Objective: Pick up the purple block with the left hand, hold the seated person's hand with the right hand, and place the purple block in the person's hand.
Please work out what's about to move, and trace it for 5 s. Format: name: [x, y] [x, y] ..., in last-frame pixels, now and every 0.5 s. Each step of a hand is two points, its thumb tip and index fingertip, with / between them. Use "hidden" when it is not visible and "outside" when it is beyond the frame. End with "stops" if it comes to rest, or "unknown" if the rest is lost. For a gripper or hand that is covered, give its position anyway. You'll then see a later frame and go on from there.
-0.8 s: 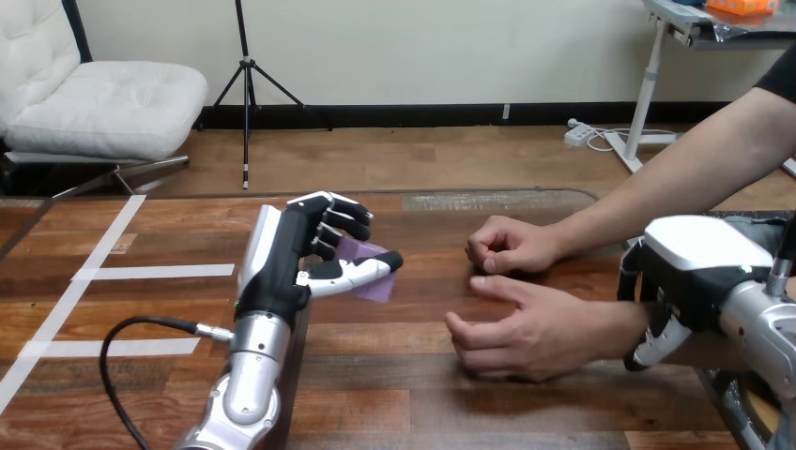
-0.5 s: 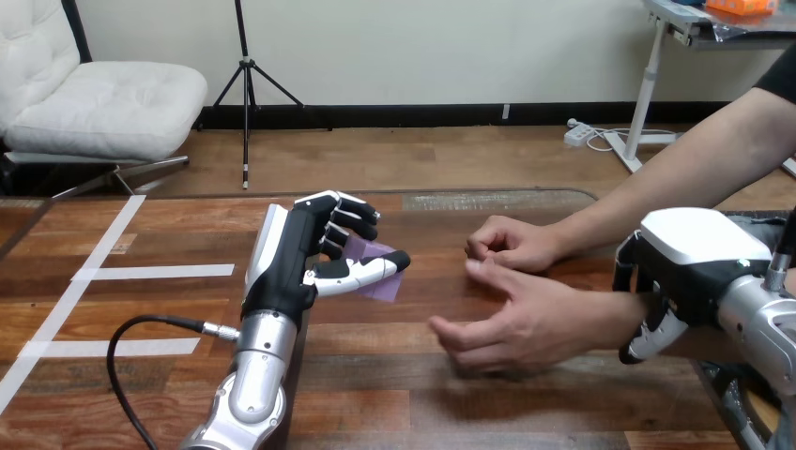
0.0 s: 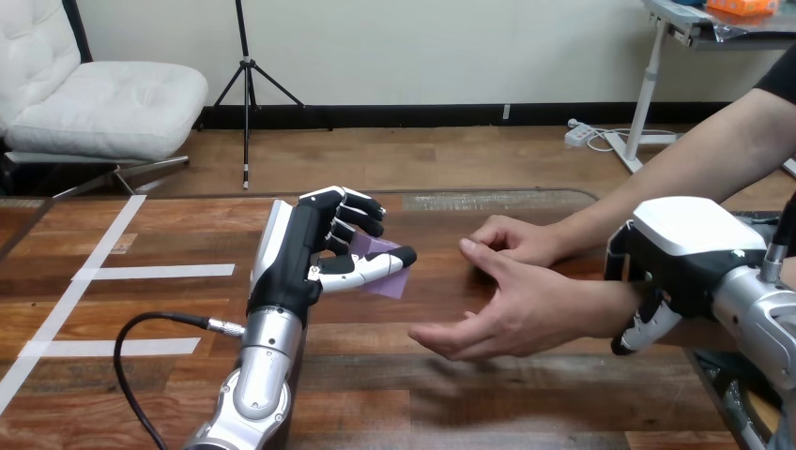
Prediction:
purple block: [379, 266] [388, 270] [395, 273] [400, 274] [405, 275] [413, 274] [418, 271] [419, 266] [418, 260] stops
left robot hand: [414, 255]/[384, 213] [424, 257]/[393, 216] [431, 259]/[400, 218] [436, 261]/[406, 220] [442, 264]/[412, 223] [450, 263]/[420, 223] [455, 260]/[426, 222] [452, 254]/[424, 215] [451, 247]/[424, 210] [454, 246]/[427, 209] [458, 245]/[431, 209]
right robot hand: [617, 349]/[611, 286] [611, 342]/[605, 278] [606, 336]/[599, 271] [600, 331]/[593, 266] [595, 326]/[587, 261] [587, 318]/[580, 253] [581, 310]/[572, 246] [576, 303]/[566, 240] stops
human hand on the left: [461, 244]/[409, 332] [458, 230]/[401, 322] [452, 221]/[393, 315] [445, 217]/[385, 313] [438, 214]/[378, 311] [427, 209]/[369, 302] [414, 215]/[367, 299] [406, 218]/[371, 291] [402, 223]/[375, 286] stops

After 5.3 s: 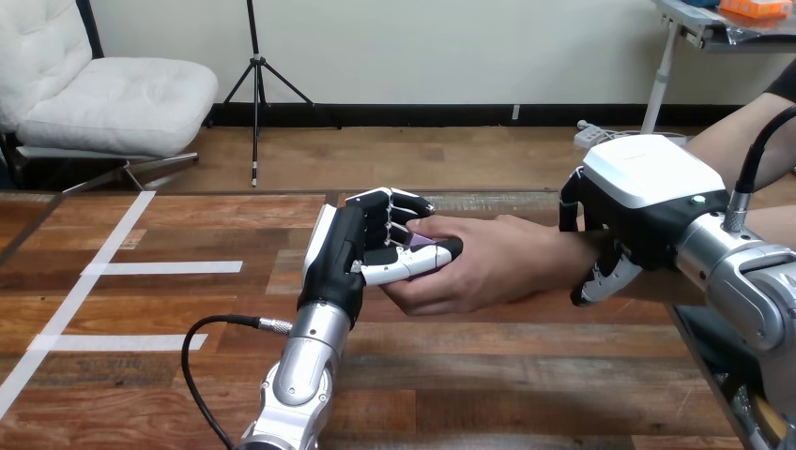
left robot hand: [460, 245]/[433, 209] [461, 245]/[434, 209] [464, 246]/[439, 209] [469, 239]/[447, 194] [473, 237]/[455, 194] [475, 236]/[461, 196] [476, 236]/[462, 196] [474, 234]/[460, 193] [461, 221]/[449, 175] [449, 208]/[437, 156] [439, 198]/[428, 142]
right robot hand: [576, 300]/[567, 235] [577, 301]/[563, 235] [578, 301]/[556, 231] [580, 297]/[548, 215] [579, 294]/[545, 210] [578, 292]/[545, 209] [578, 291]/[546, 210] [576, 290]/[547, 210] [570, 286]/[551, 201] [563, 283]/[556, 192] [558, 280]/[560, 185]
human hand on the left: [407, 225]/[381, 285] [407, 225]/[381, 285] [409, 225]/[383, 285] [413, 217]/[390, 286] [417, 214]/[393, 287] [419, 213]/[394, 288] [419, 213]/[394, 288] [419, 212]/[393, 286] [416, 208]/[391, 280] [413, 203]/[388, 273] [410, 200]/[387, 269]

